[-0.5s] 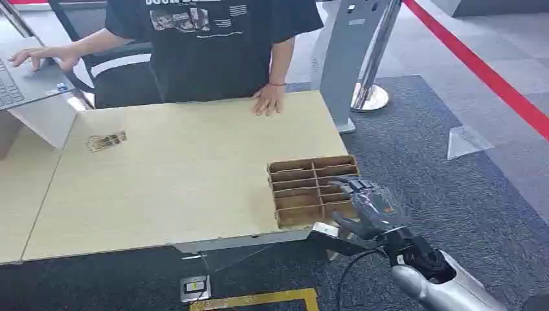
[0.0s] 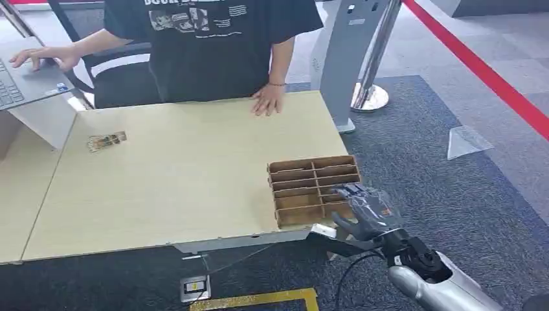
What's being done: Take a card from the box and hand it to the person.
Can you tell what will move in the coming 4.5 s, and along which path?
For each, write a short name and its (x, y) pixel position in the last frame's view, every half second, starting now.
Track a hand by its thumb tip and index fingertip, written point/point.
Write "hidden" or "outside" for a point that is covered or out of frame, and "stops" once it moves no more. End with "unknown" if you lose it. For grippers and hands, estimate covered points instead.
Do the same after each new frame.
small printed card: hidden hidden hidden hidden hidden hidden (356, 152) (351, 118) (295, 114) (269, 114)
robot hand: (334, 215)/(331, 189) (335, 214)/(332, 193) (336, 213)/(332, 196) (338, 211)/(333, 198) (340, 203)/(334, 192) (349, 184)/(342, 174) (362, 156)/(356, 148) (359, 126)/(356, 118) (304, 122)/(298, 112) (284, 127)/(274, 102)
human hand on the left: (63, 69)/(34, 70) (63, 69)/(34, 69) (63, 69)/(34, 69) (63, 69)/(34, 69) (63, 69)/(34, 69) (63, 69)/(34, 70) (63, 69)/(34, 70) (63, 69)/(34, 69) (62, 69)/(32, 67) (62, 68)/(23, 62)
human hand on the right: (252, 97)/(252, 112) (252, 97)/(252, 112) (252, 98)/(252, 112) (251, 98)/(251, 112) (250, 99)/(251, 112) (249, 99)/(251, 112) (256, 101)/(255, 113) (288, 108)/(284, 115) (297, 115)/(307, 116) (273, 109)/(282, 114)

